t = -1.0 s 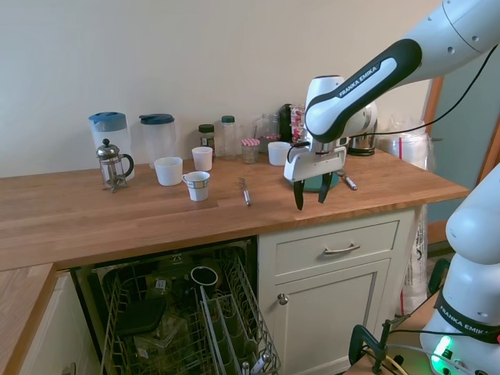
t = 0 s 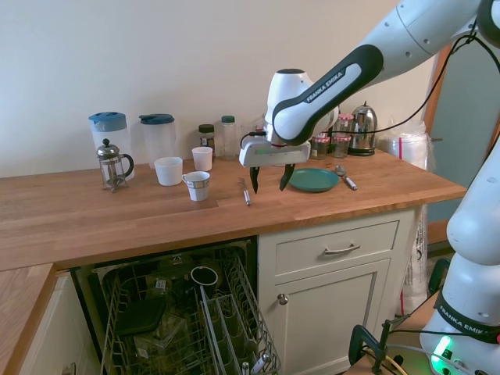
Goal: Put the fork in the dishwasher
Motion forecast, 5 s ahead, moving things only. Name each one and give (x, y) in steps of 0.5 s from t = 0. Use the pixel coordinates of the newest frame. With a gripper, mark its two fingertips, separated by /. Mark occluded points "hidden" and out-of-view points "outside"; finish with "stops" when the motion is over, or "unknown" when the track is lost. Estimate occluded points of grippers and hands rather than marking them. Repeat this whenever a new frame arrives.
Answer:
fork with white handle: (245, 191) (245, 191) (245, 191) (245, 191) (245, 191) (244, 191) (246, 189) (250, 179) (255, 179) (257, 211) (251, 248)
robot gripper: (255, 193)/(281, 191) (239, 196)/(265, 192) (234, 199)/(259, 197) (233, 200)/(256, 199) (237, 200)/(251, 199) (243, 199)/(248, 199) (247, 195)/(252, 194) (253, 178)/(258, 177) (259, 169)/(265, 168) (261, 199)/(266, 198) (254, 235)/(261, 233)

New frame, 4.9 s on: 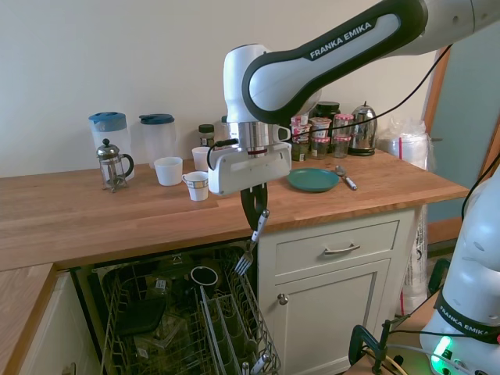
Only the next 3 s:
fork with white handle: (252, 245) (245, 269) (234, 280) (237, 295) (237, 307) (233, 312) (230, 316)
robot gripper: (255, 231)/(262, 229) (246, 258)/(253, 256) (233, 273)/(240, 270) (236, 288)/(243, 285) (235, 301)/(242, 298) (230, 306)/(237, 304) (224, 312)/(232, 309)

